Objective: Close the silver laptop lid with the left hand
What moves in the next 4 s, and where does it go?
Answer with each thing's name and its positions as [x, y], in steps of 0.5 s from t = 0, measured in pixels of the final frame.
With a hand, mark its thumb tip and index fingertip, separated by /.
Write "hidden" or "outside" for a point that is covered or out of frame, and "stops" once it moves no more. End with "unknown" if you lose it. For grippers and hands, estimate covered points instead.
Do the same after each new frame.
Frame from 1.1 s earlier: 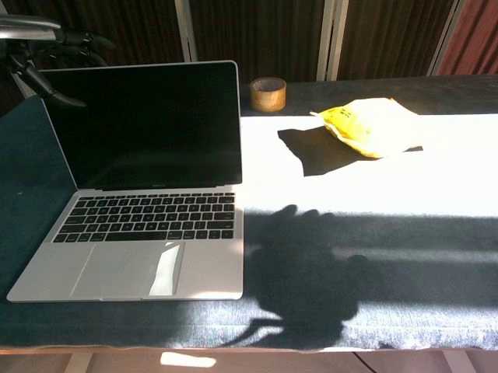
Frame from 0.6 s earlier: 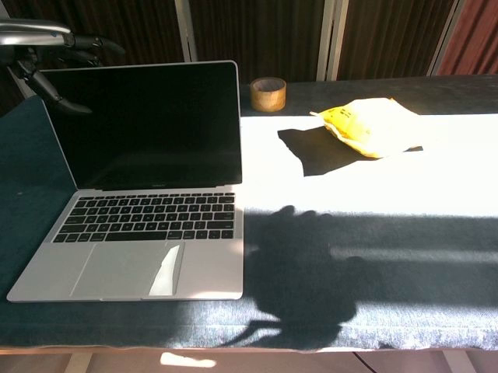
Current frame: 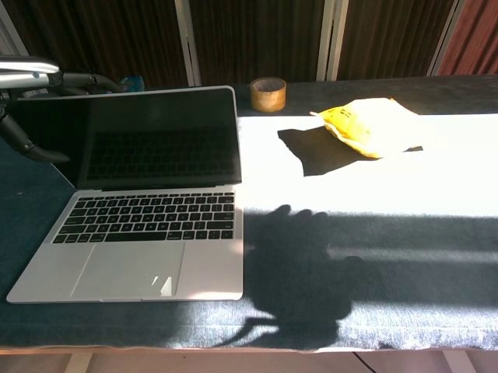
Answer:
silver laptop: [135, 196] [123, 219] [125, 248] [126, 259] stops
black five-fingered robot hand: [68, 159]/[123, 92] [23, 193]/[97, 120] [0, 236]/[82, 163] [2, 280]/[93, 205] [14, 308]/[104, 232] [21, 331]/[108, 253] [18, 281]/[101, 203] outside outside

